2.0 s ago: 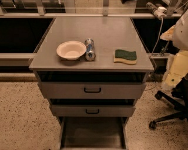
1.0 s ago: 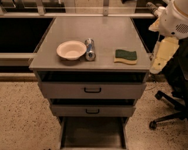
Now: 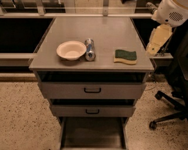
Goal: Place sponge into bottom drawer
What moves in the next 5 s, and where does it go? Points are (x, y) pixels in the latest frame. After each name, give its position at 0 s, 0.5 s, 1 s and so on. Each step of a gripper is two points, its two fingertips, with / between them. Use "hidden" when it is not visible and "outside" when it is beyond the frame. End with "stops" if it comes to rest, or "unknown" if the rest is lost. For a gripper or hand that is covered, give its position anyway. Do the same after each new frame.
green and yellow sponge: (126, 57) (126, 57) (126, 57) (126, 57) (126, 57) (127, 55) (127, 54) (131, 57) (141, 65) (150, 73) (151, 74)
robot gripper: (150, 57)/(148, 49) (147, 57)/(147, 49) (137, 58)/(138, 50) (126, 61)/(129, 51) (121, 63)/(124, 53) (121, 59)/(124, 53) (122, 58)/(123, 53) (125, 60)/(127, 55) (134, 66)/(136, 62) (143, 72)/(145, 68) (145, 73)/(146, 69)

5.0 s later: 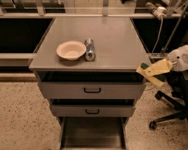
green and yellow sponge: (151, 74) (152, 86) (148, 101) (143, 117) (140, 123) (125, 128) (120, 129) (116, 128) (113, 127) (108, 133) (104, 138)
robot gripper: (145, 73)/(146, 69) (144, 86)/(146, 81) (141, 100)/(142, 96) (135, 116)/(137, 113) (132, 123)/(134, 120) (118, 127)/(120, 124) (113, 129)/(115, 125) (110, 127)/(112, 124) (107, 126)/(109, 123) (102, 132)/(103, 130) (98, 137)/(100, 134)

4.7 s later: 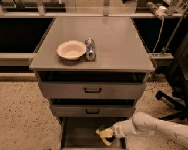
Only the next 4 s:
green and yellow sponge: (106, 136) (103, 139) (102, 138) (101, 136) (101, 134) (101, 137) (100, 138) stops
robot gripper: (100, 135)/(101, 132) (98, 138)/(99, 135) (97, 137)/(98, 134) (96, 135)/(97, 132) (95, 132)/(97, 130) (96, 135)/(97, 132) (95, 136)/(97, 132) (95, 137)/(97, 132) (95, 138)/(97, 131)

